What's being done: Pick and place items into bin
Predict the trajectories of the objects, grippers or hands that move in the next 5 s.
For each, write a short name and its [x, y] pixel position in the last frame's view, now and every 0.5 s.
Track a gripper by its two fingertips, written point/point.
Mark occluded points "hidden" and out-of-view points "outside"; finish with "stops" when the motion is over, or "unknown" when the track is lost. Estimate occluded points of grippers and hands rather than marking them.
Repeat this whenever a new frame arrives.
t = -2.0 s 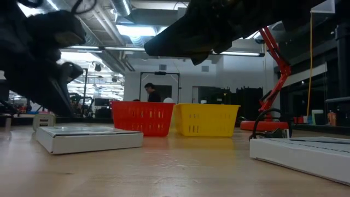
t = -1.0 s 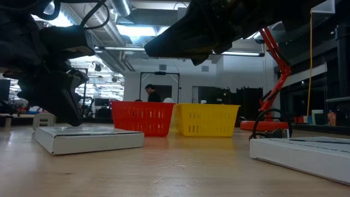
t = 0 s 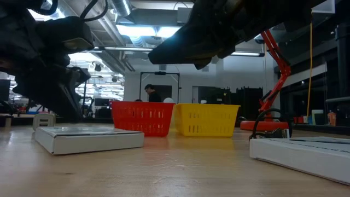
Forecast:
robot's left gripper: [79, 120]/[79, 120] [76, 123]/[76, 123] [76, 131]/[76, 131] [74, 132]/[74, 132] [78, 128]/[78, 128] [85, 99]/[85, 99] [70, 90]/[70, 90] [65, 114]/[65, 114] [56, 118]/[55, 118] [52, 126]/[51, 126] [48, 128]/[47, 128]

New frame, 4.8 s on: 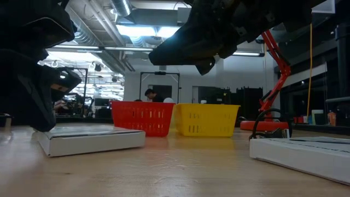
flat white cardboard box: [88, 140] [88, 139] [88, 138] [88, 138] [88, 138] [88, 138] [82, 140] [81, 140] [83, 140] [82, 140] [80, 140]
robot's left gripper: [49, 128]/[49, 128] [47, 129]/[47, 129] [47, 130]/[46, 130] [46, 131]/[46, 131] [47, 131]/[47, 131] [47, 131]/[47, 131] [43, 132]/[43, 132] [44, 132]/[43, 132] [43, 133]/[43, 133] [42, 132]/[42, 132] [39, 125]/[39, 125]
robot's right gripper: [152, 69]/[152, 69] [152, 70]/[152, 70] [152, 68]/[154, 76] [152, 104]/[162, 121] [147, 104]/[159, 123] [144, 127]/[157, 144] [115, 133]/[130, 150] [117, 135]/[131, 151] [129, 139]/[143, 154] [132, 138]/[145, 151] [132, 137]/[145, 149]

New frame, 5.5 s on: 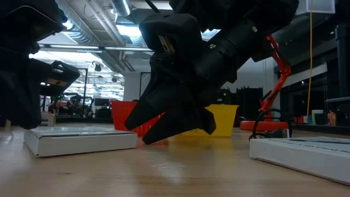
flat white cardboard box: [79, 140] [79, 140] [80, 140] [80, 140] [86, 140] [87, 137] [87, 136] [84, 137] [84, 139] [87, 140] [88, 140]
robot's left gripper: [36, 123]/[36, 123] [31, 135]/[31, 135] [28, 119]/[28, 119] [41, 122]/[41, 122] [44, 132]/[44, 132] [41, 133]/[41, 133] [41, 134]/[41, 134] [44, 134]/[44, 134] [45, 134]/[45, 134] [44, 139]/[43, 139] [41, 144]/[40, 144]
robot's right gripper: [132, 136]/[145, 149] [132, 136]/[145, 148] [132, 136]/[145, 148] [131, 135]/[144, 147] [131, 134]/[143, 146] [128, 131]/[141, 145] [121, 122]/[134, 138] [118, 114]/[130, 134] [131, 134]/[145, 149] [124, 134]/[139, 151] [120, 135]/[134, 152]

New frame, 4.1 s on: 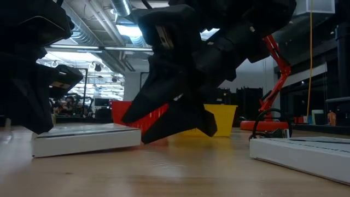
flat white cardboard box: [85, 139] [88, 140] [87, 141] [85, 142] [84, 142] [84, 142] [86, 143] [86, 142] [84, 142] [81, 143] [79, 143]
robot's left gripper: [45, 134]/[45, 134] [45, 142]/[45, 142] [34, 148]/[34, 148] [36, 136]/[36, 136] [43, 109]/[43, 109] [47, 122]/[47, 122] [42, 130]/[42, 130] [36, 133]/[36, 133] [31, 139]/[31, 139] [31, 139]/[31, 139] [33, 145]/[33, 145]
robot's right gripper: [128, 130]/[142, 146] [122, 133]/[137, 149] [118, 134]/[133, 151] [117, 133]/[130, 150] [117, 134]/[131, 150] [117, 134]/[130, 150] [117, 133]/[130, 150] [112, 127]/[124, 144] [114, 122]/[125, 141] [120, 131]/[133, 149] [115, 128]/[130, 149]

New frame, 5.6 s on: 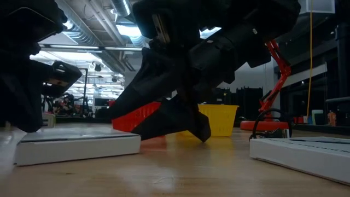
flat white cardboard box: [77, 144] [74, 144] [74, 144] [74, 143] [75, 143] [75, 143] [75, 142] [74, 141] [75, 139] [79, 134] [83, 130]
robot's left gripper: [37, 127]/[37, 127] [34, 106]/[33, 106] [31, 124]/[31, 124] [32, 128]/[31, 128] [30, 130]/[30, 130] [43, 127]/[43, 127] [40, 132]/[40, 132] [38, 133]/[38, 133] [36, 134]/[36, 134] [34, 135]/[34, 135] [47, 134]/[47, 134]
robot's right gripper: [117, 132]/[131, 151] [117, 133]/[132, 151] [117, 133]/[131, 150] [117, 133]/[131, 150] [122, 134]/[136, 150] [122, 133]/[136, 149] [128, 131]/[142, 146] [125, 126]/[139, 143] [120, 119]/[134, 138] [107, 125]/[123, 146] [104, 122]/[120, 145]

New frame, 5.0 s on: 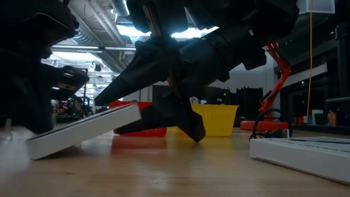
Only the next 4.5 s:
flat white cardboard box: [83, 130] [91, 124] [85, 117] [105, 16] [140, 15] [145, 53] [146, 61] [147, 70] [148, 79] [149, 87]
robot's left gripper: [47, 134]/[47, 134] [49, 126]/[49, 126] [12, 43]/[11, 43] [15, 26]/[15, 26] [60, 15]/[59, 15] [77, 25]/[77, 25] [83, 47]/[83, 47] [91, 50]/[91, 50] stops
robot's right gripper: [104, 122]/[120, 145] [112, 134]/[114, 137] [107, 122]/[108, 124] [126, 33]/[127, 36] [157, 33]/[158, 35] [155, 61]/[156, 62] [152, 65]/[152, 66] [155, 70]/[156, 72] [156, 84]/[157, 86] [155, 90]/[157, 91]

